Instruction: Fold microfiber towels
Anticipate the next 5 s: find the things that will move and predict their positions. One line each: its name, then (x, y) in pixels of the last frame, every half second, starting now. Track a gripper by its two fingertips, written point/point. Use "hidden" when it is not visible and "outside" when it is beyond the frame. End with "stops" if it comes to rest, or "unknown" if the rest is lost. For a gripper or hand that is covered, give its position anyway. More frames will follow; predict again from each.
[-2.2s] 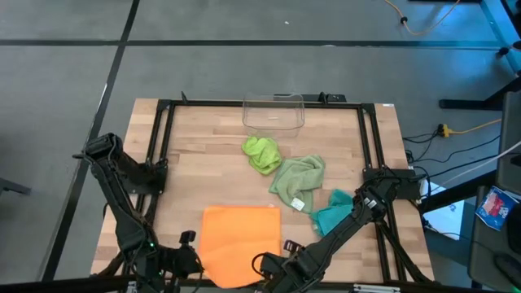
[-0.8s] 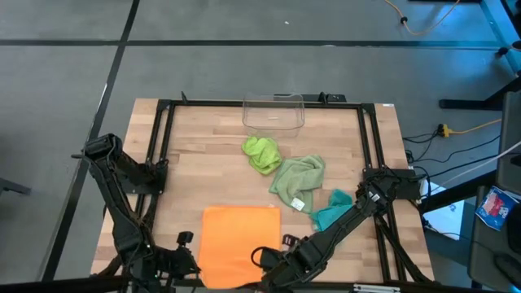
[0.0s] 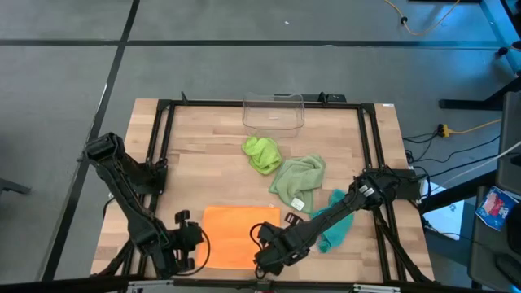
robot's left gripper: (203, 240)/(203, 240) (205, 234)/(205, 234) (205, 224)/(205, 226) (204, 220)/(205, 222) (206, 217)/(207, 220) (207, 217)/(208, 219) (209, 216)/(209, 218) (209, 216)/(210, 219) (207, 216)/(209, 223) stops
robot's right gripper: (279, 242)/(279, 242) (273, 233)/(274, 233) (272, 228)/(274, 224) (273, 227)/(275, 223) (278, 208)/(279, 204) (307, 184)/(309, 181) (278, 216)/(278, 214) (272, 223)/(273, 221) (273, 221)/(274, 216) (275, 222)/(277, 214) (276, 225)/(279, 218)

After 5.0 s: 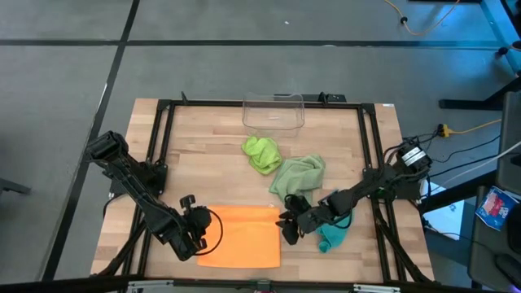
robot's left gripper: (207, 217)/(209, 224) (208, 217)/(209, 224) (210, 222)/(212, 229) (211, 222)/(213, 229) (211, 221)/(214, 228) (215, 222)/(217, 228) (217, 226)/(219, 233) (214, 234)/(215, 240) (209, 229)/(212, 235) (212, 235)/(215, 241) (213, 234)/(215, 241)
robot's right gripper: (276, 225)/(279, 218) (267, 230)/(270, 223) (271, 229)/(272, 225) (269, 227)/(269, 227) (270, 248)/(270, 248) (275, 253)/(275, 253) stops

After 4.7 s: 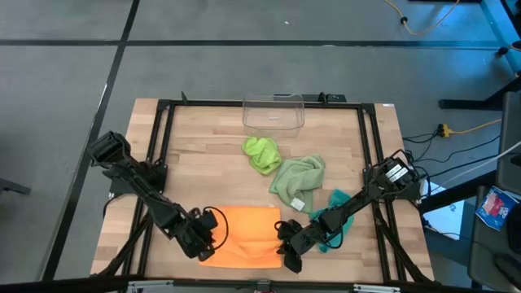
robot's left gripper: (213, 235)/(215, 241) (212, 234)/(214, 240) (212, 233)/(214, 239) (211, 243)/(212, 247) (206, 256)/(206, 256) (209, 252)/(209, 254) (215, 243)/(216, 247) (198, 259)/(199, 263) (200, 245)/(201, 249) (210, 240)/(211, 243) (211, 241)/(212, 245)

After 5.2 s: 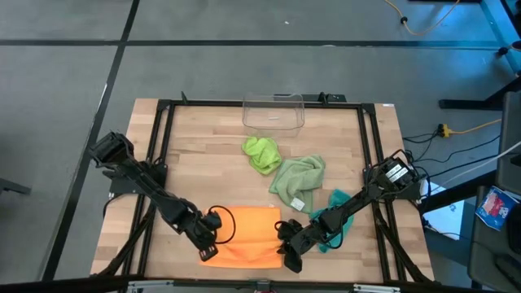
robot's left gripper: (211, 242)/(213, 245) (211, 241)/(213, 245) (214, 243)/(217, 250) (209, 252)/(212, 259) (216, 254)/(217, 263) (213, 254)/(213, 262) (196, 256)/(196, 265) (204, 253)/(204, 261) (218, 252)/(218, 261) (211, 258)/(209, 266) (211, 256)/(210, 264)

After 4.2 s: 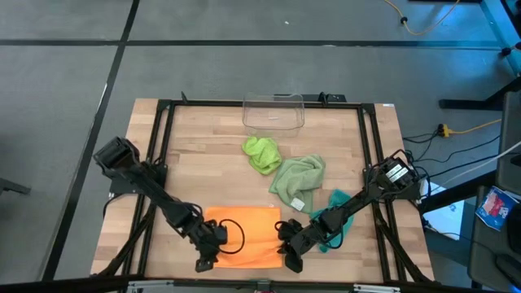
robot's left gripper: (218, 253)/(217, 262) (209, 256)/(208, 264) (210, 259)/(210, 265) (214, 258)/(214, 258) (216, 256)/(216, 256) (214, 250)/(214, 250) (212, 245)/(212, 245) (212, 237)/(212, 237) (211, 228)/(211, 228) (208, 225)/(208, 225) (208, 222)/(208, 222)
robot's right gripper: (279, 253)/(279, 252) (279, 253)/(279, 252) (279, 253)/(279, 252) (279, 253)/(279, 252) (272, 255)/(272, 254) (271, 238)/(271, 237) (273, 229)/(273, 228) (272, 227)/(272, 226) (272, 226)/(273, 226) (274, 222)/(274, 222) (275, 221)/(275, 220)

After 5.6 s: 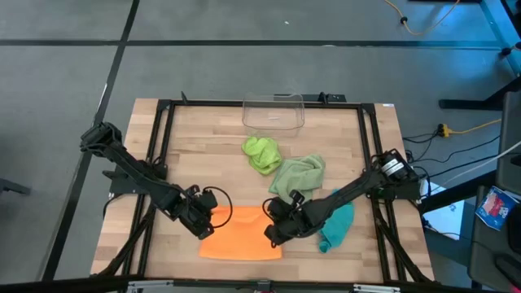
orange microfiber towel: (241, 233) (241, 233) (242, 233) (242, 233) (242, 233) (242, 233) (241, 231) (240, 225) (239, 216) stops
robot's left gripper: (212, 214)/(212, 214) (206, 209)/(207, 213) (204, 209)/(207, 216) (207, 223)/(209, 230) (203, 234)/(203, 241) (218, 219)/(219, 227) (218, 222)/(220, 229) (219, 235)/(221, 241) (218, 240)/(219, 247) (215, 242)/(215, 249) (221, 236)/(221, 243)
robot's right gripper: (274, 213)/(274, 212) (278, 213)/(278, 212) (277, 211)/(281, 205) (270, 222)/(273, 214) (278, 257)/(278, 248) (264, 241)/(267, 233) (267, 226)/(271, 219) (256, 202)/(258, 195) (244, 191)/(246, 184) (244, 229)/(243, 220) (239, 238)/(242, 230)

